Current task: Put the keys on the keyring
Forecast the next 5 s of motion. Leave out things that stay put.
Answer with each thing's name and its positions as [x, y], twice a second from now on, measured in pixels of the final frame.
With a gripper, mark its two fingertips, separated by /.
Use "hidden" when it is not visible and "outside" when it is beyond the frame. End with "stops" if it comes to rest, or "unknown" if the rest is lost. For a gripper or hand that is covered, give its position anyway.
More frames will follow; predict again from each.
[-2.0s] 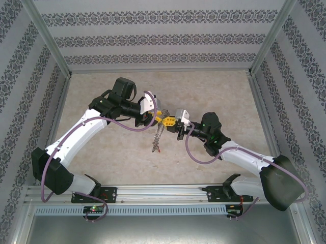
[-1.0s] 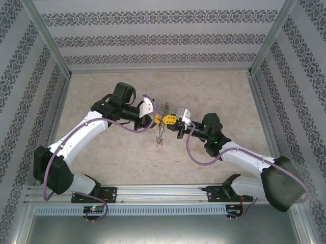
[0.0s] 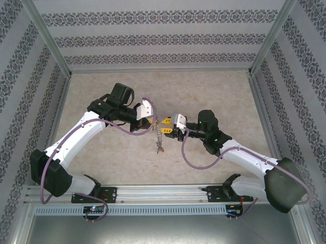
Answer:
large metal keyring with tagged keys: [158, 131] [159, 133] [159, 134] [157, 129] [157, 125] [157, 122] [156, 122] [154, 128] [152, 130] stops
robot's left gripper: [155, 124]/[155, 124] [155, 128]/[155, 128] [154, 128]/[154, 128] [154, 119]/[154, 124] [155, 112]/[156, 117] [155, 111]/[156, 116] [154, 109]/[156, 116] [147, 114]/[149, 120] [152, 116]/[152, 120] [152, 119]/[152, 123] [152, 122]/[152, 125]
robot's right gripper: [160, 129]/[162, 123] [157, 128]/[158, 122] [155, 127]/[155, 126] [156, 118]/[156, 117] [158, 112]/[158, 112] [157, 111]/[157, 110] [156, 113]/[156, 113] [155, 119]/[155, 119] [154, 121]/[154, 120] stops

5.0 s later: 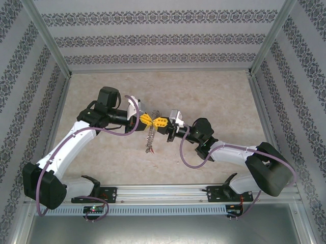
large metal keyring with tagged keys: [152, 131] [152, 131] [152, 136] [153, 142] [154, 142] [155, 140] [158, 139] [160, 135] [158, 133] stops
robot's left gripper: [152, 122]/[152, 125] [152, 123]/[152, 124] [150, 127]/[150, 127] [152, 134]/[152, 134] [155, 136]/[155, 136] [155, 136]/[155, 136] [153, 134]/[153, 134] [157, 125]/[157, 130] [156, 123]/[156, 127] [156, 125]/[156, 125] [155, 123]/[156, 129]
robot's right gripper: [153, 122]/[153, 121] [153, 122]/[153, 121] [156, 127]/[157, 123] [160, 137]/[160, 130] [158, 139]/[158, 134] [156, 136]/[156, 132] [155, 133]/[155, 133] [158, 125]/[158, 125] [159, 122]/[159, 122] stops

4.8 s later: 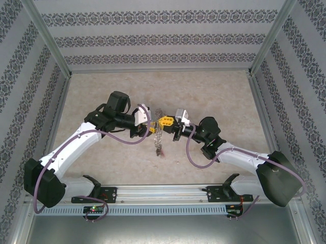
large metal keyring with tagged keys: [158, 131] [158, 132] [156, 133] [155, 138] [154, 139] [153, 138] [155, 136] [157, 135] [154, 133] stops
robot's left gripper: [155, 124]/[156, 131] [156, 122]/[156, 126] [156, 124]/[156, 124] [152, 129]/[152, 129] [152, 133]/[152, 133] [153, 131]/[153, 134] [154, 129]/[154, 131] [155, 129]/[155, 129] [154, 128]/[155, 131] [143, 119]/[144, 125] [148, 122]/[149, 128]
robot's right gripper: [159, 121]/[159, 121] [158, 121]/[158, 121] [158, 124]/[158, 124] [158, 134]/[159, 128] [155, 136]/[155, 131] [153, 133]/[153, 133] [157, 129]/[157, 129] [157, 125]/[157, 124] [155, 122]/[155, 122] [154, 125]/[154, 124] [153, 126]/[153, 126]

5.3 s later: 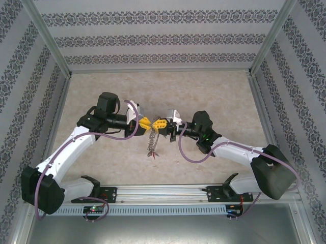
large metal keyring with tagged keys: [154, 135] [153, 137] [153, 139] [150, 142] [141, 149] [135, 154] [135, 154] [135, 154] [135, 155] [141, 154] [158, 135]
robot's left gripper: [151, 124]/[151, 129] [151, 127]/[151, 130] [151, 130]/[151, 130] [149, 131]/[149, 131] [151, 130]/[151, 130] [139, 117]/[141, 119] [112, 132]/[121, 131] [98, 136]/[108, 132] [93, 134]/[103, 129] stops
robot's right gripper: [153, 126]/[153, 125] [152, 128]/[152, 128] [152, 130]/[152, 130] [157, 140]/[157, 132] [159, 139]/[158, 132] [155, 134]/[157, 127] [146, 147]/[153, 144] [144, 154]/[152, 151] [145, 153]/[149, 151] [150, 150]/[153, 149] [163, 128]/[165, 127]

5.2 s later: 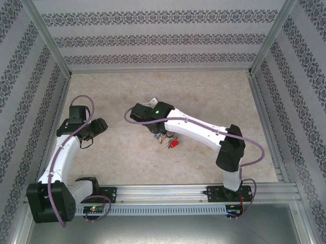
large metal keyring with tagged keys: [164, 128] [178, 119] [180, 118] [180, 118] [178, 118] [181, 118] stops
robot's left gripper: [95, 132]/[104, 126] [98, 132]/[107, 127] [104, 131]/[113, 127] [103, 131]/[112, 127] [104, 131]/[113, 127] [102, 130]/[112, 126] [99, 124]/[113, 120] [99, 121]/[115, 120] [100, 121]/[117, 123] [99, 116]/[116, 117] [98, 115]/[115, 116]
robot's right gripper: [168, 116]/[170, 115] [192, 108]/[199, 105] [191, 119]/[199, 116] [190, 117]/[198, 114] [189, 115]/[194, 113] [200, 115]/[204, 113] [203, 97]/[214, 94] [206, 113]/[227, 108] [214, 126]/[232, 125] [211, 116]/[228, 116] [213, 110]/[231, 111]

